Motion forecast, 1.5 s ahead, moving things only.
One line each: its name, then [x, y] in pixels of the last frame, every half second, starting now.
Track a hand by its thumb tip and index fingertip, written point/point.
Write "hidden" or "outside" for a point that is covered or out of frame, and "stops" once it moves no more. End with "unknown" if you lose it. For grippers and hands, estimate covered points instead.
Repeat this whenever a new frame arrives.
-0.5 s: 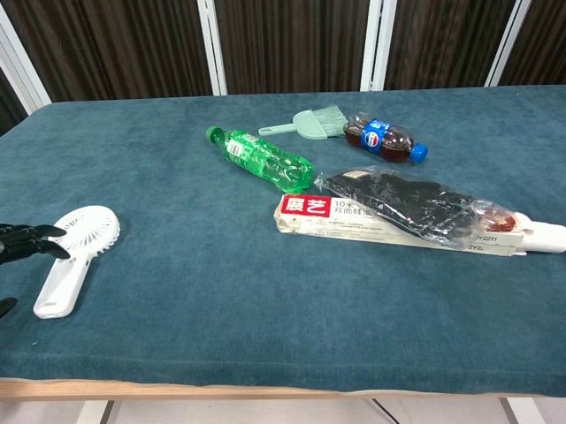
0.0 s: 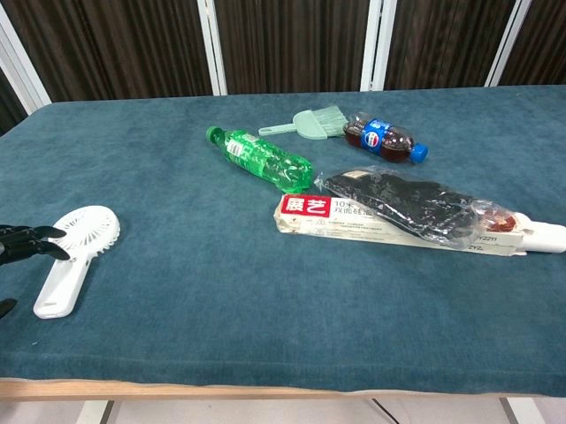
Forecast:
black five-fingered robot hand: [16, 301]/[69, 257] [19, 303]/[73, 259] [21, 305]/[76, 260] [16, 264]/[71, 199]

